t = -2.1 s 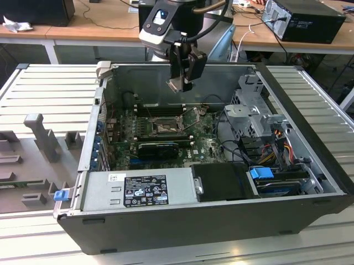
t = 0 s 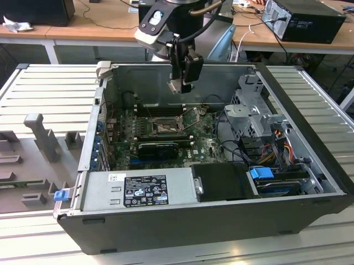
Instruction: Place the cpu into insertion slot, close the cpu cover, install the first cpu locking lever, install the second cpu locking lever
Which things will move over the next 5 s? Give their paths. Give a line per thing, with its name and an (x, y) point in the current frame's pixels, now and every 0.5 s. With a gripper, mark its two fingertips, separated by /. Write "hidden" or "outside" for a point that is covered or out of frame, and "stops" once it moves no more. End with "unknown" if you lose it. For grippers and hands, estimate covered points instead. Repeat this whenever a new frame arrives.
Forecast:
silver CPU chip: (180, 86) (180, 86) (180, 86) (179, 88) (179, 89) (179, 90) (179, 92) (178, 93) (178, 94) stops
gripper: (185, 93)/(177, 82) (184, 94)/(178, 82) (182, 94)/(177, 83) (180, 96)/(177, 84) (180, 97)/(177, 85) (180, 98)/(177, 86) (180, 100)/(177, 88) (180, 100)/(177, 88) (180, 102)/(177, 90) stops

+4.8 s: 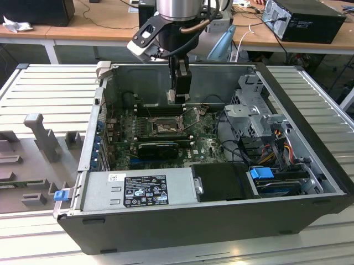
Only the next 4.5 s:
silver CPU chip: (178, 96) (178, 97) (178, 97) (178, 98) (178, 99) (177, 100) (177, 101) (177, 102) (176, 104) (176, 106)
gripper: (179, 104)/(176, 92) (179, 105)/(176, 92) (179, 105)/(176, 93) (179, 106)/(176, 94) (179, 107)/(176, 95) (179, 108)/(176, 96) (178, 109)/(176, 97) (178, 110)/(176, 98) (177, 112)/(175, 100) (177, 113)/(175, 101)

